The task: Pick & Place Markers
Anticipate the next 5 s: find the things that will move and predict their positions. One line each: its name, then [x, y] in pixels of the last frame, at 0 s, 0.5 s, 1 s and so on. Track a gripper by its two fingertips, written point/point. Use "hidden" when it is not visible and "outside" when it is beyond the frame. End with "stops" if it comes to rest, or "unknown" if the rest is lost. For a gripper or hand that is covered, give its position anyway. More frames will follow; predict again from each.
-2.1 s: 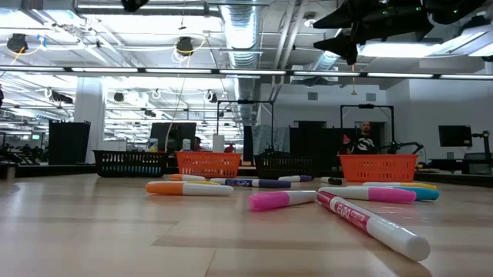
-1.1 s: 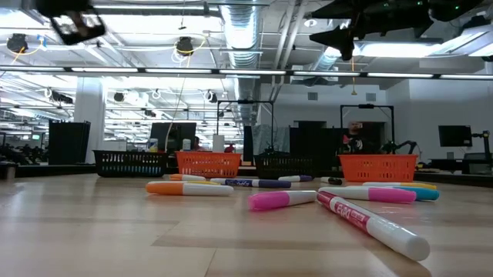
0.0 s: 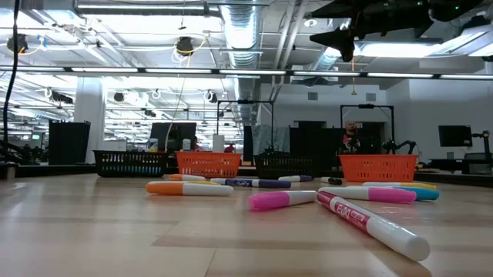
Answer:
pink Expo marker: hidden hidden hidden hidden hidden hidden hidden hidden hidden [14, 99] [120, 41]
robot's left gripper: outside outside outside outside outside outside outside outside outside outside [131, 62]/[123, 56]

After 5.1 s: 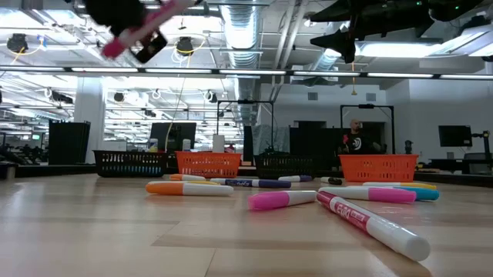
pink Expo marker: [146, 26] hidden hidden [229, 62] [220, 99] [220, 105] [213, 149] [213, 150] hidden hidden hidden
robot's left gripper: [147, 39]/[141, 31] outside outside [232, 57]/[230, 52] [219, 104]/[219, 104] [216, 107]/[217, 107] [208, 152]/[207, 153] [207, 152]/[207, 153] [208, 159]/[208, 159] [209, 158]/[208, 159] [210, 129]/[211, 131]
robot's right gripper: [310, 22]/[309, 41] [310, 24]/[310, 44] [310, 26]/[310, 46] [309, 31]/[311, 50] [309, 35]/[312, 52] [309, 35]/[312, 53] stops

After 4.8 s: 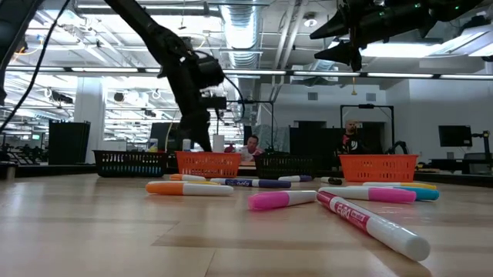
robot's left gripper: [209, 152]/[209, 154] [216, 81]/[219, 77] [219, 19]/[219, 7] [205, 29]/[204, 14] [139, 87]/[142, 75] [94, 94]/[100, 82] outside outside outside outside outside
robot's right gripper: [310, 39]/[313, 56] [310, 39]/[313, 56] [310, 39]/[313, 56] [310, 43]/[314, 59] [313, 50]/[317, 66] stops

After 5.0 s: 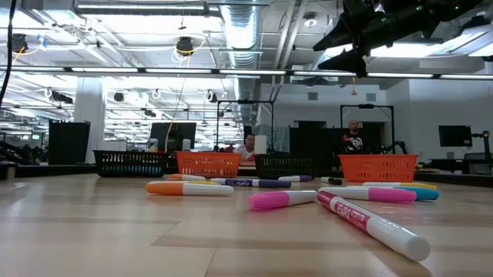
pink Expo marker: [372, 224] [372, 224] [372, 224] [372, 224] [372, 224] [372, 224] [372, 224] [372, 224] [372, 224] [377, 225] [405, 221]
pink-capped white highlighter: [282, 199] [282, 199] [282, 199] [282, 199] [282, 199] [282, 199] [282, 199] [282, 199] [282, 199] [293, 201] [317, 202]
robot's left gripper: outside outside outside outside outside outside outside outside outside outside [104, 166]/[105, 166]

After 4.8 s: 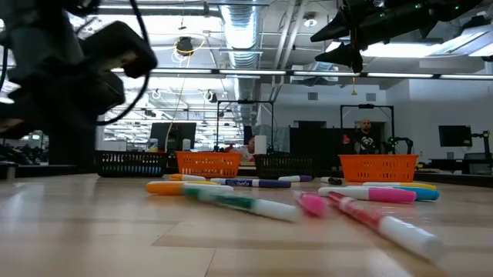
pink Expo marker: [385, 225] [435, 215] [484, 204] hidden hidden hidden hidden hidden hidden hidden hidden
pink-capped white highlighter: [310, 202] [329, 202] [349, 202] stops
green Expo marker: [242, 203] [290, 205] [339, 207] [345, 208] stops
robot's left gripper: [86, 166]/[87, 166] [123, 161]/[124, 160] [156, 141]/[164, 133] [172, 129]/[184, 112] [173, 129]/[185, 112] [176, 128]/[188, 112] [176, 128]/[187, 112] [176, 128]/[187, 112] [176, 128]/[187, 112] [176, 128]/[187, 112] [207, 86]/[216, 64]
robot's right gripper: [310, 42]/[314, 59] [311, 44]/[315, 61] [316, 43]/[316, 62] [337, 16]/[324, 43] [401, 48]/[372, 79] [478, 112]/[415, 133] outside outside outside outside outside

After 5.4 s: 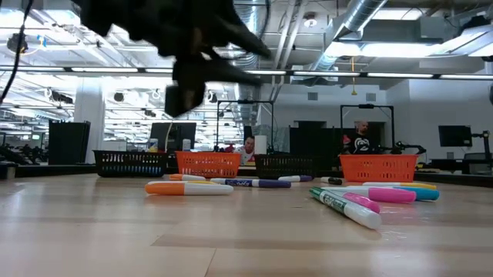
pink Expo marker: hidden hidden [479, 198] [454, 156] [370, 59] hidden hidden [275, 104] [282, 123] [290, 146] [289, 146]
robot's left gripper: [263, 75]/[271, 50] [247, 86]/[255, 62] [162, 95]/[168, 81] [125, 111]/[131, 98] [121, 116]/[127, 103] [119, 121]/[125, 109] [119, 120]/[125, 108] [129, 118]/[135, 106] [137, 119]/[144, 107] [142, 119]/[150, 108] [144, 118]/[152, 107]
robot's right gripper: outside outside outside [453, 169]/[445, 169] [371, 49]/[367, 52] outside outside [269, 88]/[270, 89] [277, 141]/[278, 141] [284, 147]/[285, 147] [281, 146]/[282, 147]

